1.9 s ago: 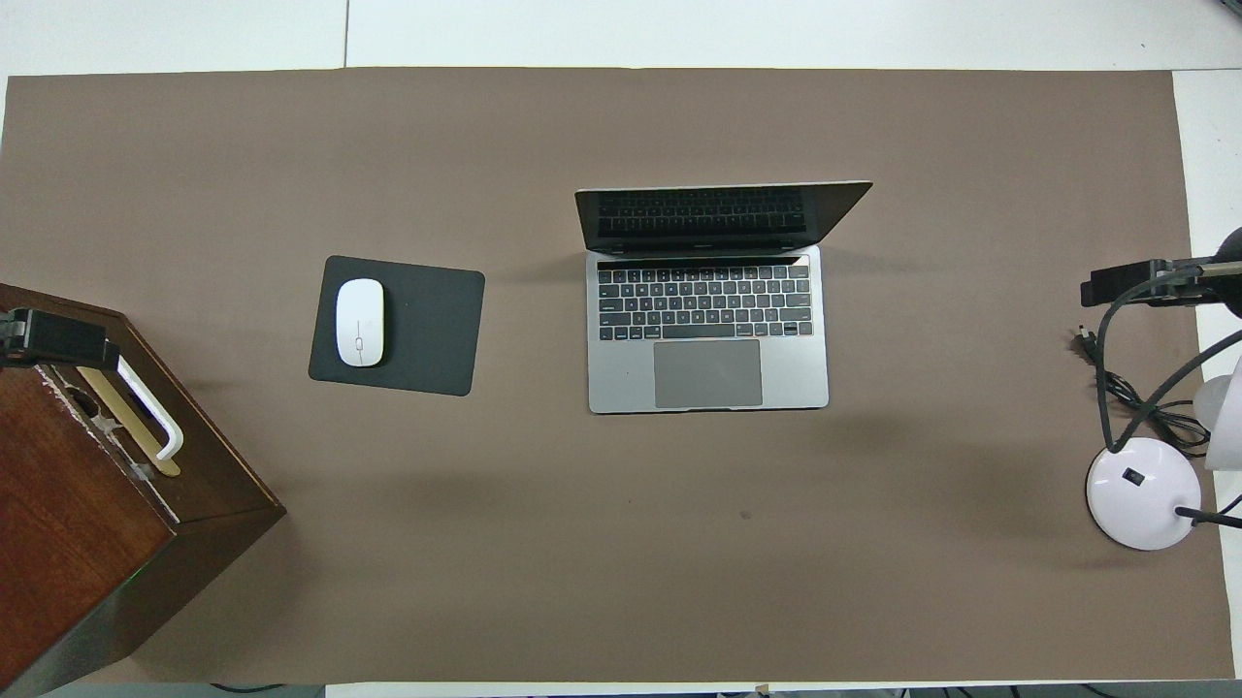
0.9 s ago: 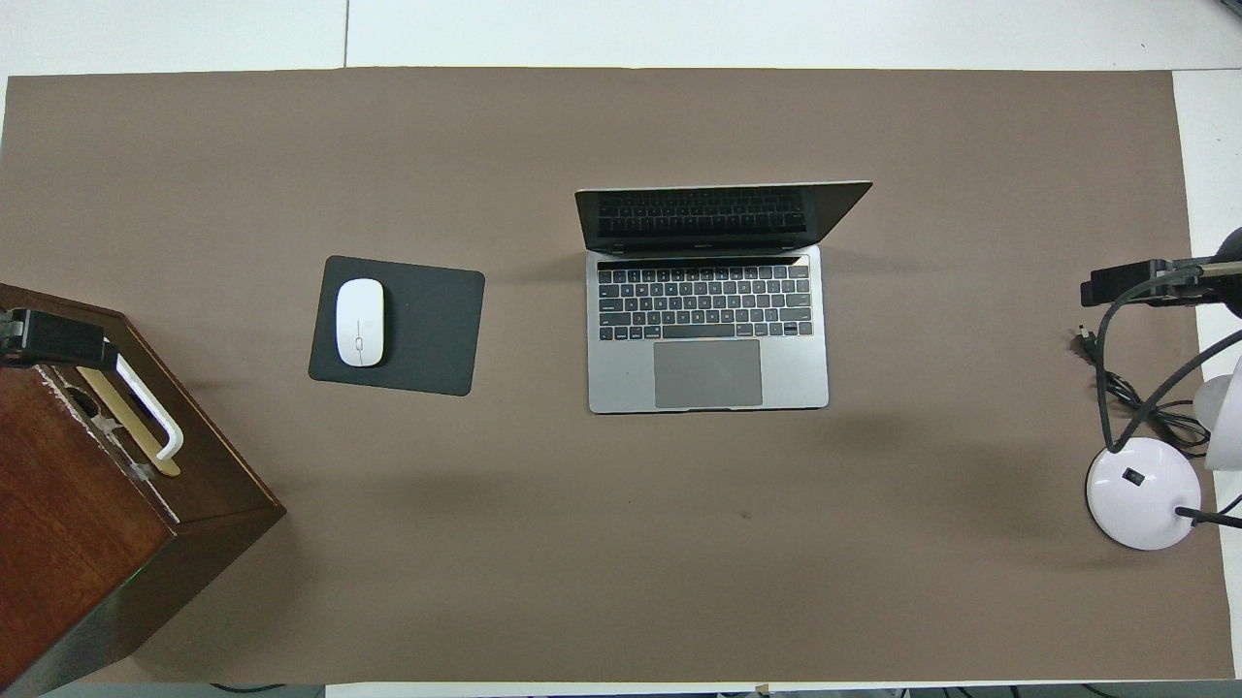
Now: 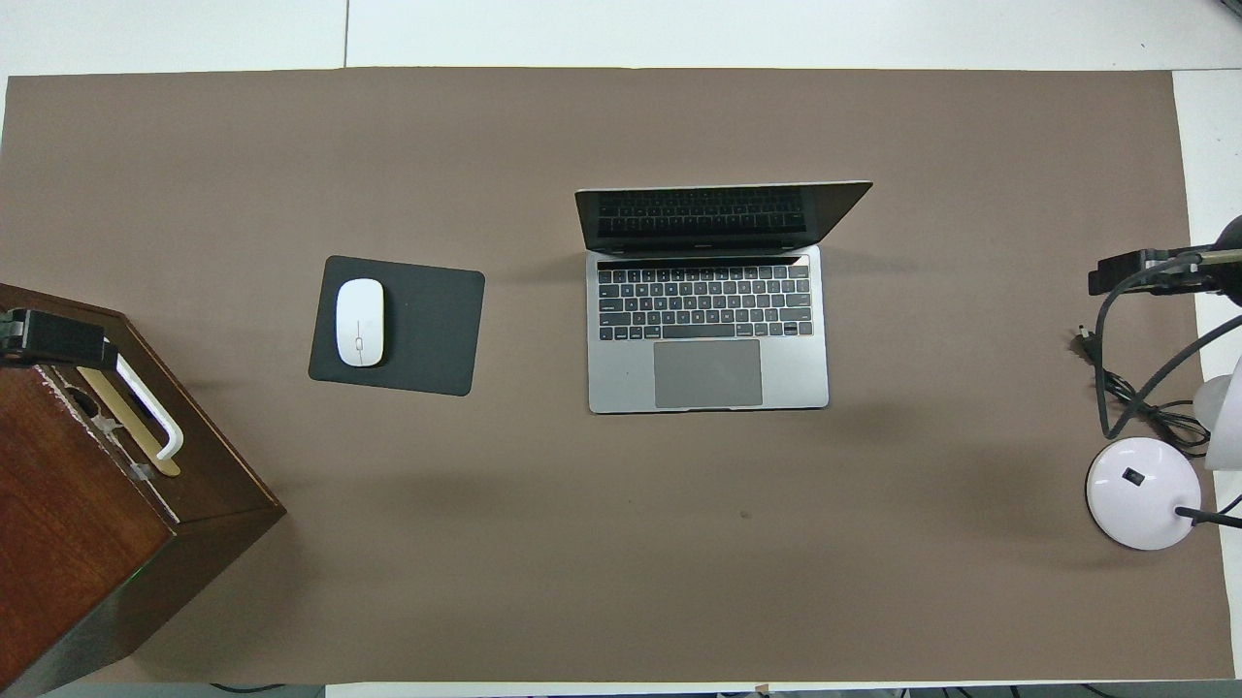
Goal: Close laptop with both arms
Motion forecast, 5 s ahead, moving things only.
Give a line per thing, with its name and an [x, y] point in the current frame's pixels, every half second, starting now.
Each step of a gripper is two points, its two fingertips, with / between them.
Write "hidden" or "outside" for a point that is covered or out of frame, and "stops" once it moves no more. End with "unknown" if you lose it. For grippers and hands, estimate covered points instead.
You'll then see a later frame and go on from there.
robot's left gripper: [106, 358]/outside [104, 359]/outside [66, 363]/[54, 364] [93, 352]/[92, 352] [211, 340]/[211, 340] [341, 349]/[340, 349] [442, 368]/[441, 368] [519, 382]/[518, 382] [562, 381]/[561, 380] [586, 374]/[586, 373] [598, 371]/[597, 371]
robot's right gripper: [1169, 282]/[1095, 282] [1136, 280]/[1118, 280] [1134, 212]/[1133, 212] [1019, 124]/[1018, 124] [873, 132]/[872, 132] [832, 135]/[832, 135] [800, 128]/[799, 128] [763, 127]/[762, 127] [757, 135]/[756, 135] [751, 145]/[750, 145] [751, 150]/[750, 150]

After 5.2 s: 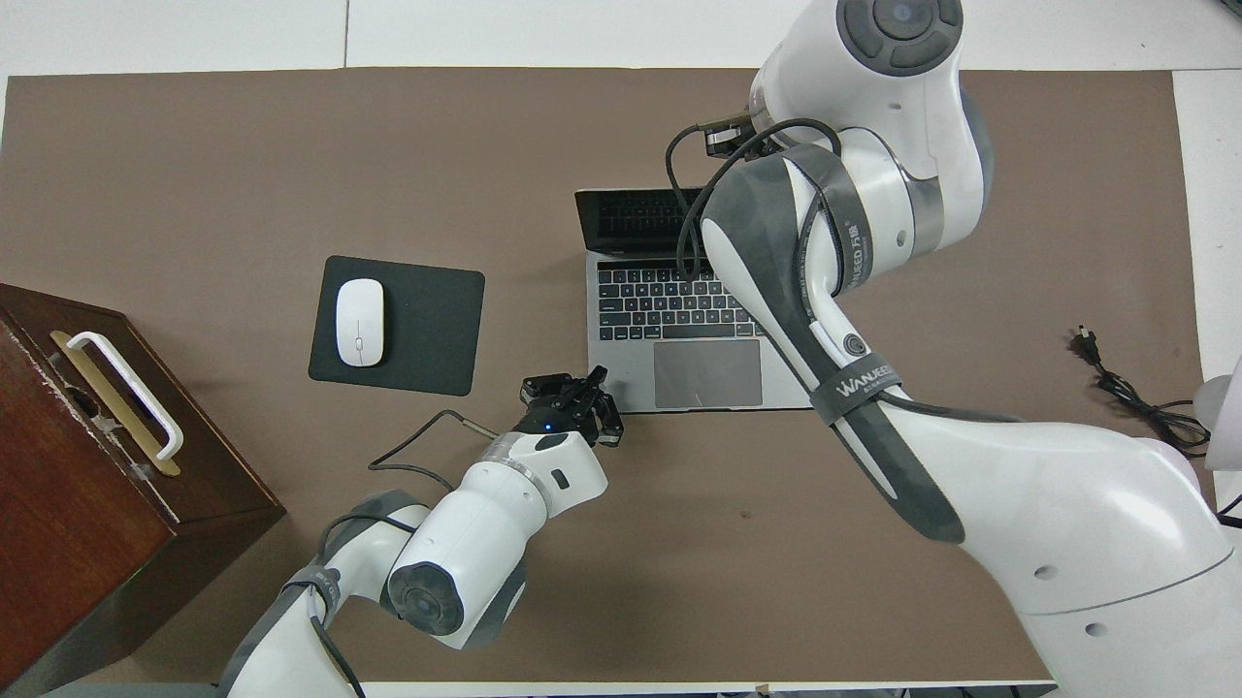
silver laptop: [712, 297] [712, 297] [712, 302] [712, 313] [712, 326] stops
robot's left gripper: [601, 367]/[601, 366] [596, 367]/[595, 367] [596, 368]/[595, 367] [596, 368]/[596, 368] [596, 369]/[596, 368] [596, 369]/[596, 368] [596, 369]/[596, 368] [596, 368]/[596, 368] [582, 370]/[582, 369] [571, 384]/[570, 384] [535, 424]/[534, 423]
robot's right gripper: [751, 150]/[750, 151] [742, 164]/[741, 164] [734, 202]/[733, 202] [733, 254]/[732, 254] [727, 292]/[726, 292] [724, 299]/[723, 299] [747, 287]/[746, 287] [967, 234]/[966, 234] [1143, 256]/[1123, 259] [1203, 268]/[1110, 277] [1193, 278]/[1098, 283]

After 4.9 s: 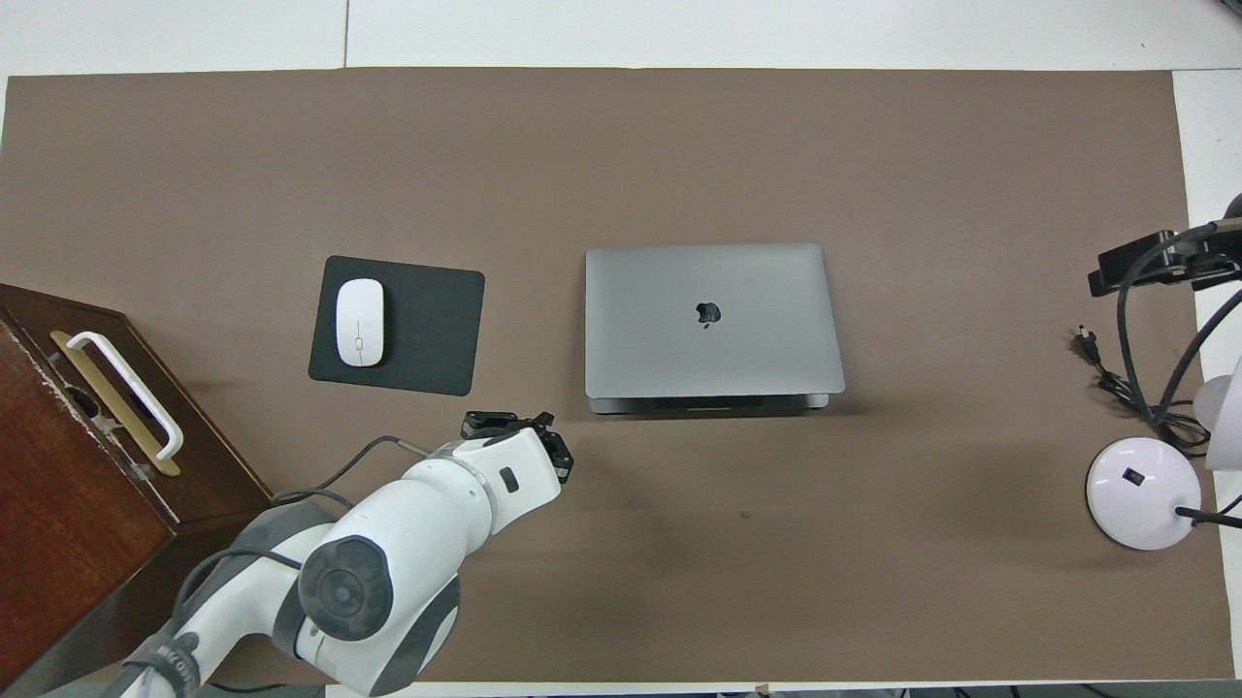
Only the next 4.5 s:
robot's left gripper: [542, 419]/[541, 419] [473, 439]/[472, 439] [387, 432]/[386, 432] [264, 410]/[252, 406] [191, 408]/[98, 390] [113, 390]/[8, 387] [62, 351]/outside [66, 324]/outside [91, 319]/outside [101, 315]/outside

